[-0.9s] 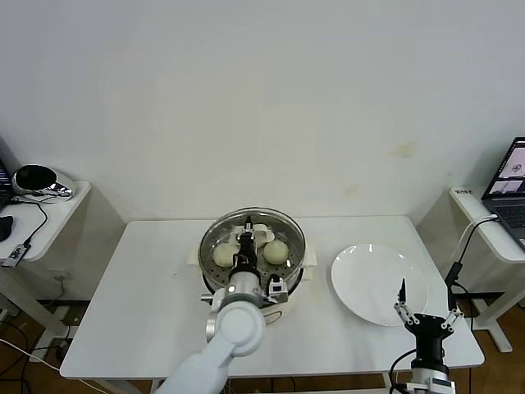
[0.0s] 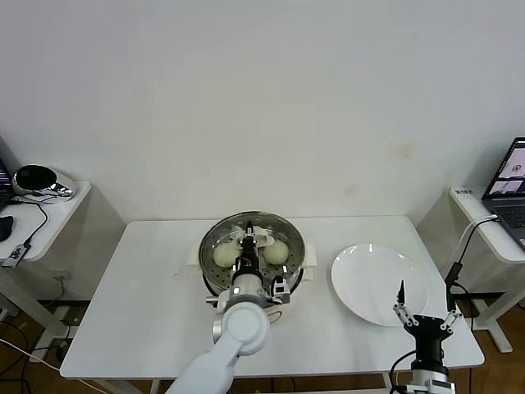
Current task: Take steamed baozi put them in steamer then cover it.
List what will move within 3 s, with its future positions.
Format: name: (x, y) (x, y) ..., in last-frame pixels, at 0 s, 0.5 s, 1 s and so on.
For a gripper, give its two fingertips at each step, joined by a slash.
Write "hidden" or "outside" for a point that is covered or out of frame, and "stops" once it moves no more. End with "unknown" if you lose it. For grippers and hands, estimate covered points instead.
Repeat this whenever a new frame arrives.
robot's left gripper: (251, 220)/(252, 222) (252, 221)/(252, 223) (247, 217)/(250, 233) (218, 228)/(236, 252) (165, 272)/(204, 285) (147, 313)/(186, 317) (148, 330)/(186, 330)
robot's right gripper: (445, 283)/(404, 278) (445, 284)/(404, 279) (444, 283)/(402, 279) (441, 283)/(400, 279) (428, 285)/(388, 285) (408, 304)/(371, 307) (390, 317)/(355, 322)

